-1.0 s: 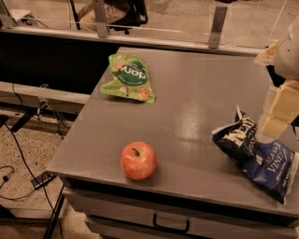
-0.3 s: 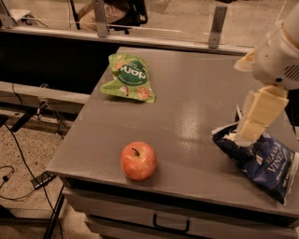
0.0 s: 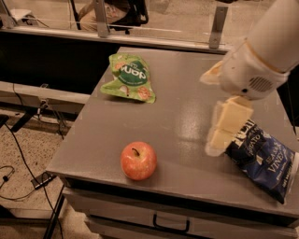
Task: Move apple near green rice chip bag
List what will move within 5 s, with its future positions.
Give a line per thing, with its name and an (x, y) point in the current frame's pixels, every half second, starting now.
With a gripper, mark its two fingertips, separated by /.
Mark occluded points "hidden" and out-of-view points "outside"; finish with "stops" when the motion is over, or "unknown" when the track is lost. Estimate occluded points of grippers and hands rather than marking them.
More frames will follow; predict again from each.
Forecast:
red apple: (139, 161) (139, 161) (139, 161) (139, 161) (139, 161) (139, 161) (139, 161) (139, 159) (139, 154) stops
robot gripper: (212, 154)/(201, 80) (186, 171)/(172, 98) (170, 192)/(157, 116) (165, 201)/(157, 118) (161, 211)/(156, 119) (152, 207)/(153, 119) (143, 202)/(149, 118) (137, 193)/(147, 122) (132, 174)/(141, 136) stops

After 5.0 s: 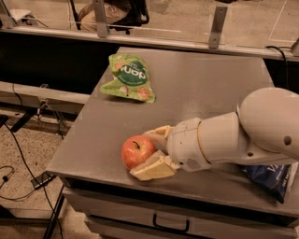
red apple: (139, 154) (140, 148) (146, 128) (152, 104) (151, 86) (155, 85) (159, 83) (161, 84) (161, 87) (162, 89) (164, 90)
robot gripper: (131, 173)/(141, 137) (132, 167)/(142, 131) (139, 146)/(149, 112) (145, 121)/(156, 89) (145, 101)/(156, 72) (148, 99)/(159, 72) (151, 97)/(163, 72) (153, 97)/(165, 73) (154, 100)/(165, 76) (155, 105)/(168, 76) (157, 114)/(174, 72)

